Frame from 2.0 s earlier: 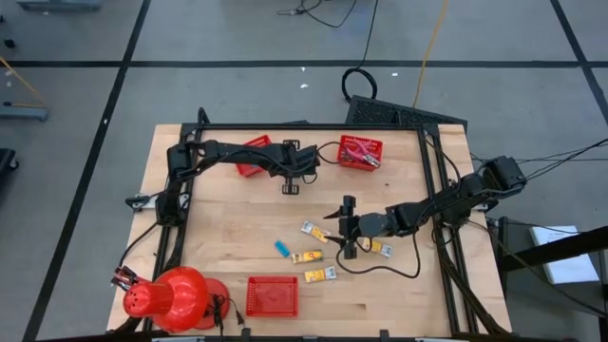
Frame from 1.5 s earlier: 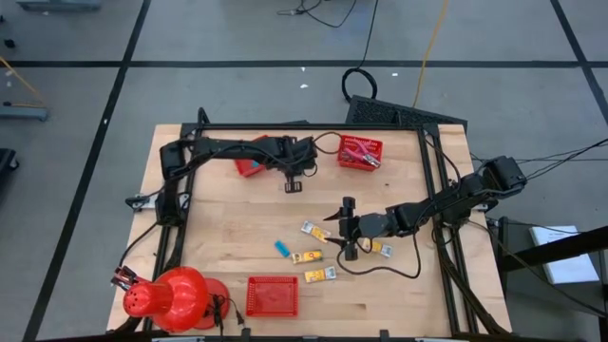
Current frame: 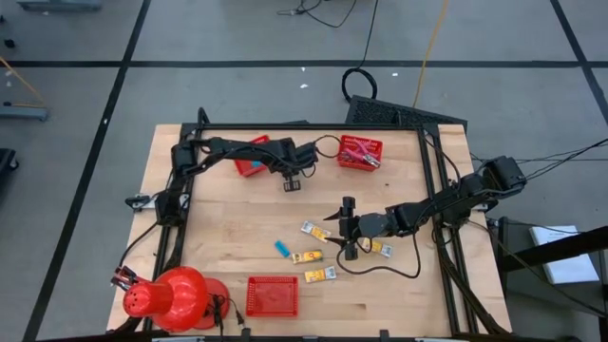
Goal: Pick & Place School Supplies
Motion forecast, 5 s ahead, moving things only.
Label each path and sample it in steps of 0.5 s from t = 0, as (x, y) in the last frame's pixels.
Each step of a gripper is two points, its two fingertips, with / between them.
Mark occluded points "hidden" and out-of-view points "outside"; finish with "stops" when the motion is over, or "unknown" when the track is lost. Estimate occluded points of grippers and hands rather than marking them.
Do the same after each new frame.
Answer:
robot's left gripper: (291, 165)/(291, 167) (287, 155)/(287, 157) (276, 147)/(276, 149) (263, 153)/(263, 155) (267, 154)/(272, 163) (298, 136)/(302, 146) (296, 167)/(297, 178) (285, 219)/(283, 231) (276, 233)/(273, 244) (282, 238)/(278, 249) (284, 244)/(280, 254)
robot's right gripper: (324, 238)/(323, 221) (324, 238)/(324, 221) (325, 239)/(325, 223) (326, 241)/(326, 225) (326, 242)/(326, 225) (326, 243)/(325, 226) (325, 245)/(324, 228) (327, 254)/(325, 236) stops

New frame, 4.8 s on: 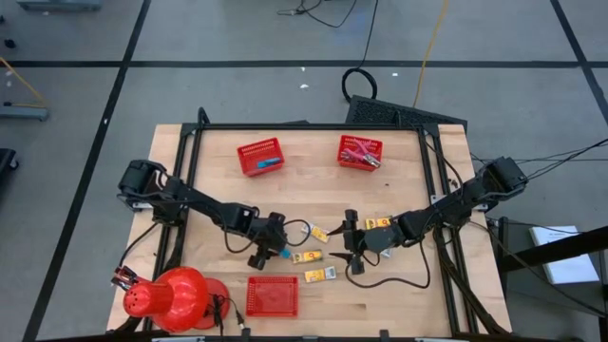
blue eraser: (282, 249) (285, 248) (287, 245) (292, 214) (277, 176) (265, 155) (263, 154) (264, 160) stops
robot's left gripper: (283, 243)/(279, 254) (286, 245)/(284, 251) (288, 239)/(287, 242) (293, 211)/(293, 214) (278, 175)/(279, 178) (264, 152)/(266, 155) (259, 151)/(262, 156) (263, 149)/(269, 161) (281, 175)/(281, 188) (275, 185)/(277, 199) (268, 198)/(270, 211)
robot's right gripper: (328, 253)/(327, 236) (328, 253)/(327, 236) (329, 253)/(327, 236) (329, 254)/(328, 236) (330, 255)/(328, 238) (330, 255)/(328, 238) (330, 255)/(328, 238) (327, 251)/(326, 233) (317, 222)/(321, 204) (316, 237)/(317, 221) (313, 248)/(313, 232)

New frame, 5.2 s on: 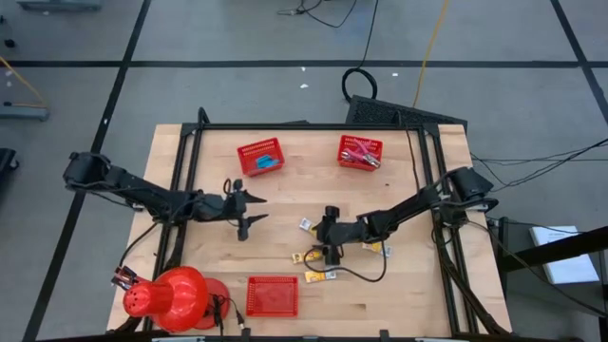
yellow glue pack: (313, 229) (314, 225) (314, 226) (311, 229) (304, 244) (296, 261) (283, 279) (273, 292) stops
robot's right gripper: (312, 245)/(312, 229) (313, 239)/(314, 224) (315, 234)/(317, 219) (311, 234)/(312, 224) (311, 241)/(311, 237) (293, 259)/(292, 255) (268, 292)/(267, 288) (273, 301)/(270, 287) (281, 283)/(277, 265) (304, 271)/(302, 255) (307, 263)/(306, 248)

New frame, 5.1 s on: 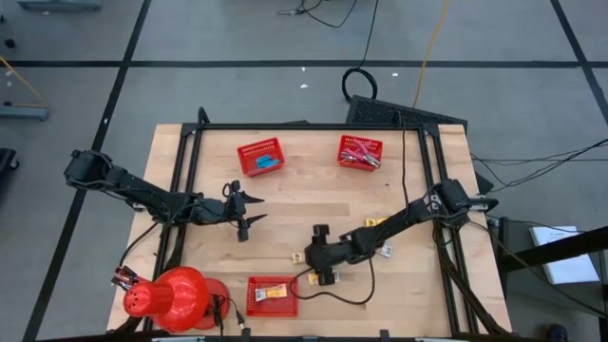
yellow glue pack: (307, 256) (306, 247) (294, 253) (279, 281) (273, 297) (275, 302) (276, 307) stops
yellow glue pack: (380, 223) (380, 223) (380, 223) (380, 223) (380, 223) (380, 223) (380, 223) (380, 223) (380, 223) (364, 230) (337, 241)
robot's right gripper: (307, 262)/(306, 249) (304, 249)/(304, 246) (292, 249)/(292, 246) (274, 288)/(273, 284) (273, 293)/(272, 289) (275, 292)/(270, 274) (316, 253)/(316, 237) (366, 226)/(369, 212) (377, 230)/(380, 217) (371, 221)/(372, 218) (355, 221)/(356, 218)

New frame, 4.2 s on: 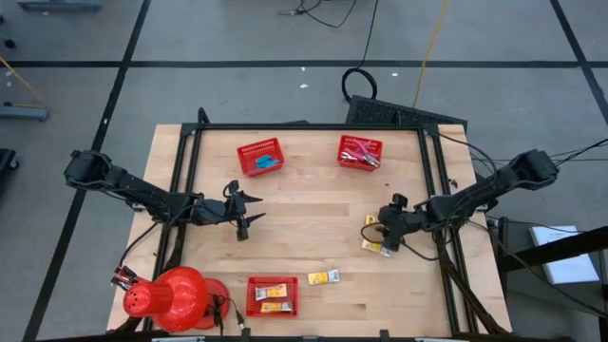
yellow glue pack: (377, 247) (377, 247) (377, 247) (377, 247) (377, 247) (377, 247) (377, 247) hidden (377, 247) (373, 250) (354, 250)
yellow glue pack: (380, 223) (353, 234) (326, 246) (300, 261) (280, 295) stops
robot's right gripper: (376, 227)/(379, 215) (366, 221)/(367, 219) (344, 222)/(344, 220) (290, 268)/(290, 265) (276, 299)/(275, 296) (277, 303)/(273, 291) (290, 284)/(287, 268) (344, 252)/(345, 236) (370, 252)/(373, 238) (360, 247)/(362, 242) (343, 250)/(343, 246)

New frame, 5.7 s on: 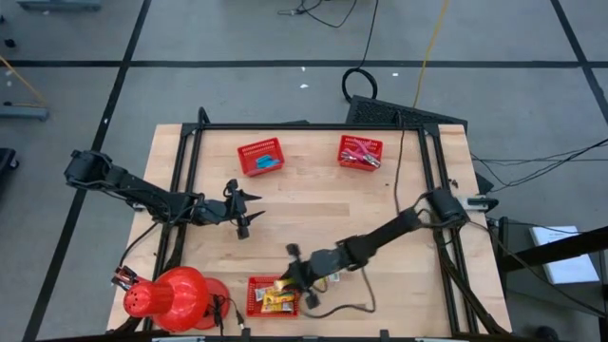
yellow glue pack: (323, 277) (323, 277) (323, 277) (323, 277) hidden (323, 276) (321, 270) (314, 261) (292, 283) (280, 302) (277, 309)
yellow glue pack: (289, 282) (277, 294) stops
robot's right gripper: (278, 288)/(277, 284) (267, 299)/(265, 295) (269, 302)/(268, 299) (271, 307)/(264, 291) (291, 292)/(284, 274) (322, 283)/(319, 266) (317, 275)/(316, 272) (309, 259)/(309, 255) (286, 283)/(285, 278) (272, 311)/(271, 306) (272, 313)/(271, 309)

